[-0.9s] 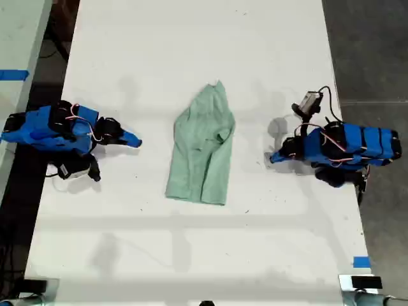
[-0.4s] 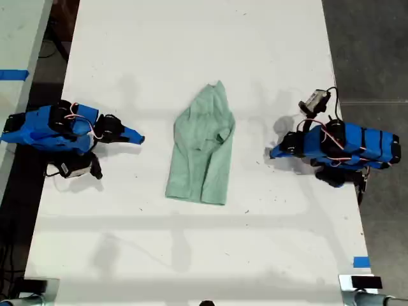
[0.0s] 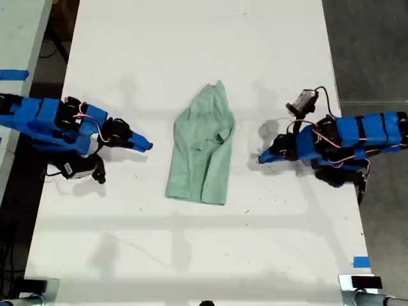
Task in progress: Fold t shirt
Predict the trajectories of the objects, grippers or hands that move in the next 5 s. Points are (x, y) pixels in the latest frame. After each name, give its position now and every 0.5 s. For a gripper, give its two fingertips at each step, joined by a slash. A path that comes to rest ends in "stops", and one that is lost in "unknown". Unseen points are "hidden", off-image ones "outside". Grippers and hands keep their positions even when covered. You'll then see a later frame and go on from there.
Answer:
light green t-shirt: (202, 147) (204, 149) (206, 151) (206, 152) (204, 139) (210, 124) (213, 117) stops
robot's left gripper: (151, 148)/(149, 149) (176, 183)/(169, 182) (186, 195)/(179, 194) (187, 199)/(187, 199) (190, 180)/(189, 180) (197, 106)/(197, 106) (189, 84)/(183, 85) (166, 115)/(166, 115) (144, 160)/(144, 160) (138, 161)/(137, 161) (136, 164)/(134, 165)
robot's right gripper: (261, 159)/(262, 159) (223, 188)/(233, 188) (225, 196)/(226, 196) (227, 197)/(228, 197) (218, 172)/(219, 172) (223, 108)/(224, 108) (248, 83)/(263, 90) (261, 120)/(262, 120) (269, 164)/(269, 165) (271, 163)/(272, 163) (271, 162)/(273, 163)

